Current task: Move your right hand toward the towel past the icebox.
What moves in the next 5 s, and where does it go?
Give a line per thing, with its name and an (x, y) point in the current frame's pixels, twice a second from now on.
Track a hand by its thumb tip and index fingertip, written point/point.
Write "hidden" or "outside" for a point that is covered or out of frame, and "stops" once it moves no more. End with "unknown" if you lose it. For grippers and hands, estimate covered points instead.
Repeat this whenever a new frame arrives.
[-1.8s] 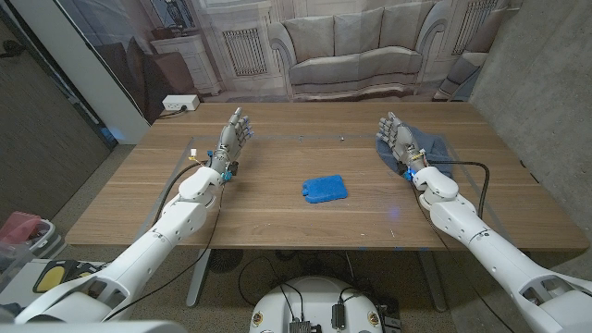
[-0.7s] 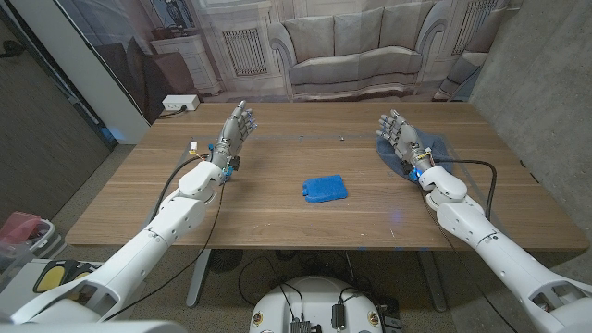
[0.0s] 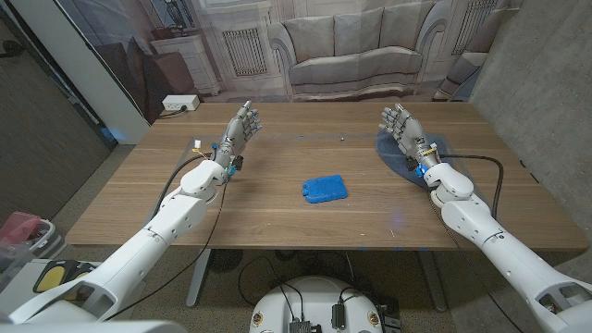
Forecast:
right robot hand: (397, 105)/(386, 109) (401, 97)/(389, 102) (407, 93)/(395, 97) (412, 90)/(401, 93) (417, 86)/(406, 89) (421, 85)/(411, 87) (425, 84)/(415, 86) (428, 83)/(420, 85) (427, 84)/(421, 86) stops

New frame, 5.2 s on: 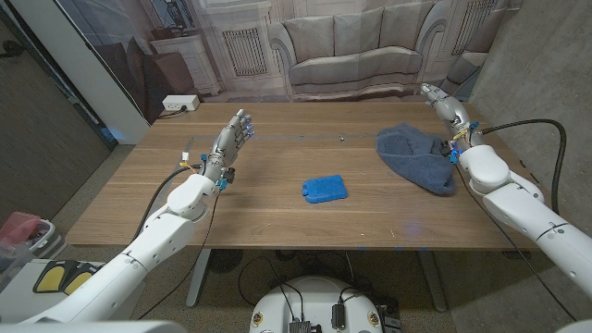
right robot hand: (423, 87)/(423, 84) (417, 89)/(420, 84) (413, 91)/(417, 84) (413, 92)/(418, 86) (412, 94)/(419, 88) (412, 96)/(419, 89) (408, 99)/(417, 91) (405, 105)/(415, 95) (401, 110)/(413, 99) (401, 115)/(413, 104) (399, 118)/(411, 108)

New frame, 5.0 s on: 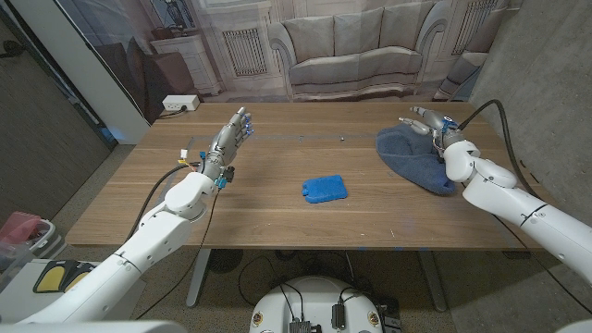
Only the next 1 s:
right robot hand: (399, 118)/(411, 108) (397, 123)/(409, 114) (396, 129)/(408, 120)

